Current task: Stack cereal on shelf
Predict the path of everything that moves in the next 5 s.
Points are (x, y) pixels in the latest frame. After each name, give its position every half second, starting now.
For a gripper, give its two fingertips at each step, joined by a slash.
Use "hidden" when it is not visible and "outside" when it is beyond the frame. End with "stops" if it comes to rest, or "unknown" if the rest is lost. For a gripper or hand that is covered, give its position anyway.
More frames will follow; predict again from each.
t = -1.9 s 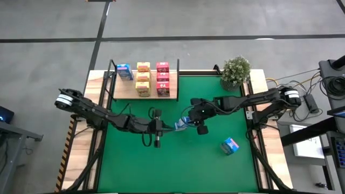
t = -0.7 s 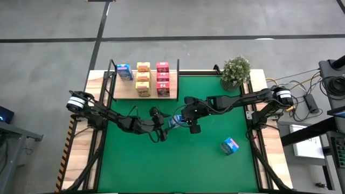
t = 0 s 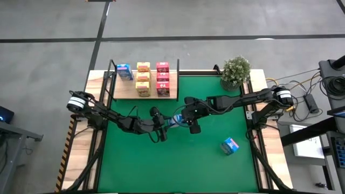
blue cereal box: (176, 121) (179, 122) (172, 118) (170, 116) stops
robot's left gripper: (173, 118)/(175, 123) (174, 118)/(176, 124) (166, 115)/(167, 122) (165, 113)/(166, 120) (165, 112)/(166, 119) (165, 112)/(166, 119) (164, 112)/(166, 122) (157, 110)/(158, 123) (170, 113)/(171, 126) (169, 108)/(171, 120) (169, 109)/(170, 118)
robot's right gripper: (181, 123)/(180, 116) (184, 118)/(182, 108) (191, 118)/(189, 108) (181, 121)/(179, 110) (175, 121)/(174, 111) (175, 120)/(174, 113) (175, 120)/(174, 113) (177, 122)/(176, 115) stops

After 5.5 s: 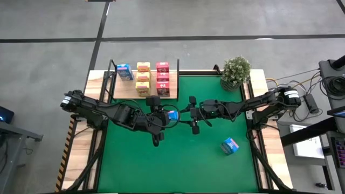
blue cereal box: (169, 116) (160, 114) (138, 100) (124, 80) (124, 73) (125, 75) (125, 77) (126, 78) stops
robot's left gripper: (169, 110)/(170, 117) (166, 111)/(166, 117) (134, 93)/(136, 99) (113, 75)/(117, 80) (120, 78)/(124, 83) (124, 79)/(127, 84) (124, 77)/(127, 82) (123, 75)/(127, 82) (124, 71)/(128, 78) (123, 74)/(128, 81) (123, 74)/(128, 81)
robot's right gripper: (177, 121)/(177, 114) (179, 122)/(178, 111) (186, 117)/(186, 104) stops

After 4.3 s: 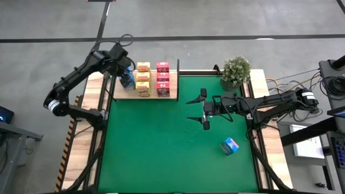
robot's left gripper: (122, 72)/(128, 79) (122, 73)/(128, 80) (125, 73)/(130, 80) (124, 77)/(128, 83) (121, 76)/(123, 81) (121, 78)/(122, 83) (122, 79)/(122, 84) (123, 76)/(123, 83) (121, 72)/(121, 79) (128, 70)/(130, 76) (125, 73)/(125, 74)

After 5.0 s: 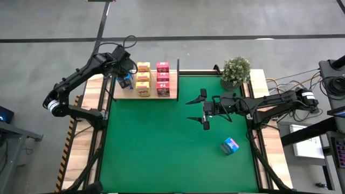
robot's left gripper: (125, 73)/(125, 74) (126, 75)/(126, 75) (126, 75)/(126, 75) (126, 75)/(126, 75) (126, 76)/(126, 76) (124, 75)/(124, 75) (125, 74)/(125, 74) (122, 74)/(122, 74) (123, 76)/(123, 76) (126, 76)/(126, 76) (117, 70)/(117, 70)

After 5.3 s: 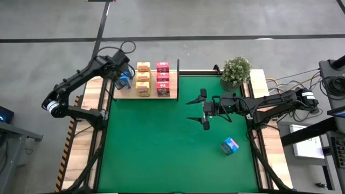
robot's left gripper: (115, 75)/(115, 75) (117, 76)/(117, 76) (118, 75)/(118, 75) (118, 74)/(118, 74) (118, 73)/(118, 73) (125, 67)/(125, 67) (136, 74)/(136, 74) (155, 100)/(155, 100) (158, 107)/(158, 107) stops
robot's right gripper: (187, 117)/(186, 105) (187, 117)/(186, 105) (187, 117)/(186, 105) (187, 117)/(186, 105) (187, 117)/(186, 105) (187, 117)/(186, 105) (187, 117)/(186, 105) (195, 131)/(196, 122) (217, 137)/(224, 130) (232, 152)/(238, 143) (227, 150)/(233, 142)

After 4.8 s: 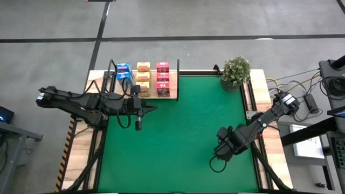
blue cereal box: hidden hidden hidden (204, 141) (186, 130) (169, 120) (165, 117) stops
robot's left gripper: (158, 107)/(158, 107) (158, 107)/(158, 107) (157, 114)/(157, 114) (155, 116)/(155, 116) (158, 121)/(158, 122) (160, 115)/(162, 124) (163, 112)/(166, 122) (164, 113)/(166, 120) (164, 114)/(166, 119) (160, 117)/(161, 123) (159, 116)/(160, 123)
robot's right gripper: (229, 150)/(236, 141) (226, 149)/(230, 142) (226, 147)/(229, 142) (209, 142)/(211, 137) (182, 130)/(182, 124) (171, 121)/(171, 115) (171, 119)/(171, 113) (171, 120)/(171, 113) (174, 120)/(172, 110) (184, 121)/(182, 108) (177, 124)/(176, 111)

